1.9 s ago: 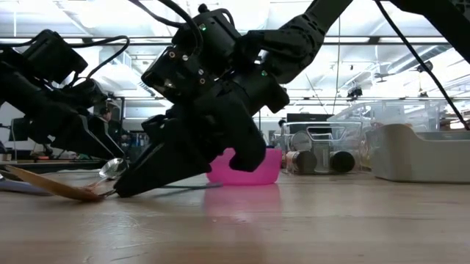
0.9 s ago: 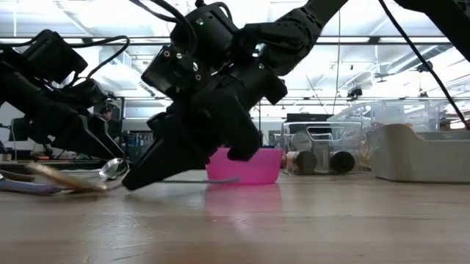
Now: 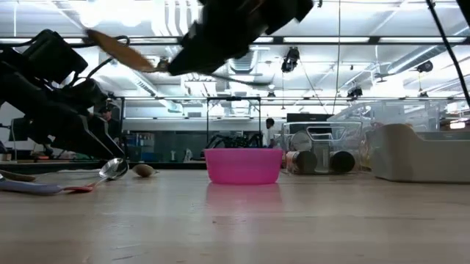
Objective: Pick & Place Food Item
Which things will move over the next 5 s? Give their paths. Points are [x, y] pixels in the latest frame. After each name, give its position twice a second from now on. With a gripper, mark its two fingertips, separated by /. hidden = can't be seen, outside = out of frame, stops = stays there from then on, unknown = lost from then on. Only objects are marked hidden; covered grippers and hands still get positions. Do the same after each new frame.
wooden spoon with grey handle: [170, 65] [267, 60] [363, 61] [421, 88] [444, 122] hidden hidden hidden hidden hidden hidden
robot's right gripper: [170, 63]/[169, 64] [255, 55]/[255, 56] [350, 67]/[349, 68] [419, 89]/[418, 90] [449, 129]/[449, 129] [439, 152]/[440, 152] [428, 147]/[429, 147] [417, 133]/[419, 134] [370, 97]/[371, 100] [316, 43]/[315, 47] [316, 35]/[316, 38]

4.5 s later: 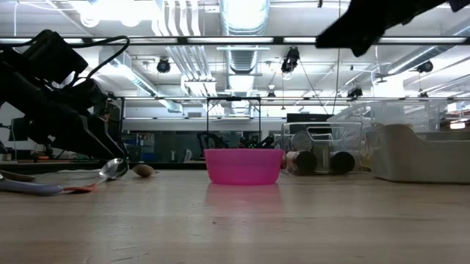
robot's left gripper: [121, 157]/[109, 158] [121, 157]/[109, 158] [121, 157]/[109, 158] [121, 157]/[109, 158] [121, 157]/[109, 158] [121, 157]/[109, 158] [121, 157]/[109, 158] [121, 157]/[109, 158] [128, 146]/[140, 120] [117, 116]/[141, 89] [102, 134]/[143, 112]
robot's right gripper: [316, 43]/[315, 47] [316, 35]/[316, 38] [327, 39]/[326, 42] [335, 37]/[333, 41] stops

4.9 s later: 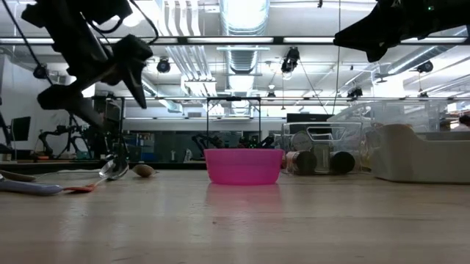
metal spoon with red handle: [100, 177] [100, 177] [100, 177] [100, 177] [100, 177] [100, 177] [102, 177] [106, 175] [119, 161] [169, 109] [222, 74]
robot's left gripper: [106, 131]/[144, 108] [92, 138]/[144, 117] [62, 158]/[127, 148] [74, 169]/[128, 170] [84, 176]/[135, 175] [85, 182]/[129, 180] [102, 182]/[116, 181] [112, 181]/[112, 181] [119, 168]/[119, 168] [182, 105]/[182, 105] [224, 68]/[224, 68]

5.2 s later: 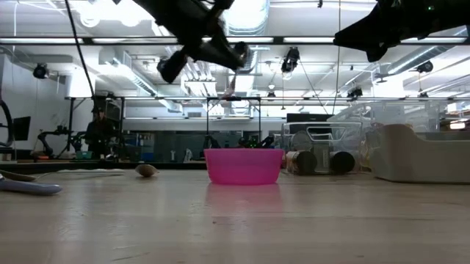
metal spoon with red handle: [235, 72] [302, 90] [332, 135] [346, 157] [341, 163] [333, 170] [331, 174] stops
pink plastic bowl: [244, 166] [244, 166] [244, 166] [244, 166] [244, 166] [241, 166] [236, 166] [231, 166] stops
robot's left gripper: [240, 67]/[240, 67] [299, 87]/[299, 87] [327, 132]/[327, 132] [340, 152]/[340, 152] [332, 160]/[332, 159] [323, 167]/[323, 166] [320, 169]/[325, 165] [317, 171]/[330, 161] [313, 140]/[327, 129] [292, 97]/[304, 90] [279, 72]/[289, 67]

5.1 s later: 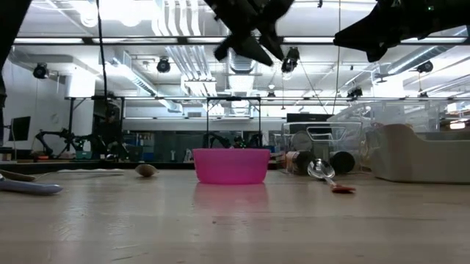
robot's left gripper: [272, 64]/[281, 59] [213, 8]/[221, 1] [190, 15]/[192, 4] [171, 8]/outside [174, 13]/[175, 4] [173, 17]/[174, 8] [172, 18]/[174, 9] [172, 18]/[174, 9] [172, 19]/[173, 10] stops
robot's right gripper: [334, 39]/[333, 43] [334, 38]/[333, 42] [334, 38]/[333, 42] [334, 39]/[333, 43] [334, 38]/[333, 43] [334, 38]/[333, 43] [334, 39]/[333, 42] [332, 27]/[331, 33] [311, 47]/[313, 55] [320, 100]/[326, 105] [330, 147]/[339, 148]

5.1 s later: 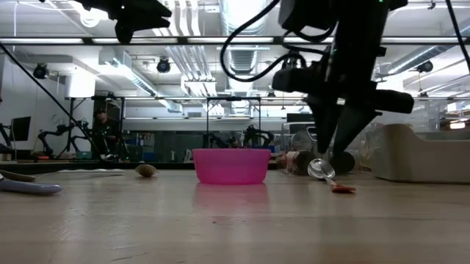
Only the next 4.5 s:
metal spoon with red handle: [329, 177] [329, 177] [329, 177] [329, 177] [331, 177] [339, 178] [336, 167] [335, 124] [374, 114] [413, 104]
robot's left gripper: [170, 25]/[172, 16] [161, 46]/[162, 39] [154, 57]/[154, 51] stops
robot's right gripper: [322, 152]/[334, 154] [313, 178]/[341, 178] [310, 181]/[337, 181] [311, 184]/[339, 184] [319, 184]/[331, 184] [323, 183]/[325, 183] [321, 173]/[323, 173] [308, 116]/[309, 116] [361, 64]/[362, 65] [423, 76]/[423, 76]

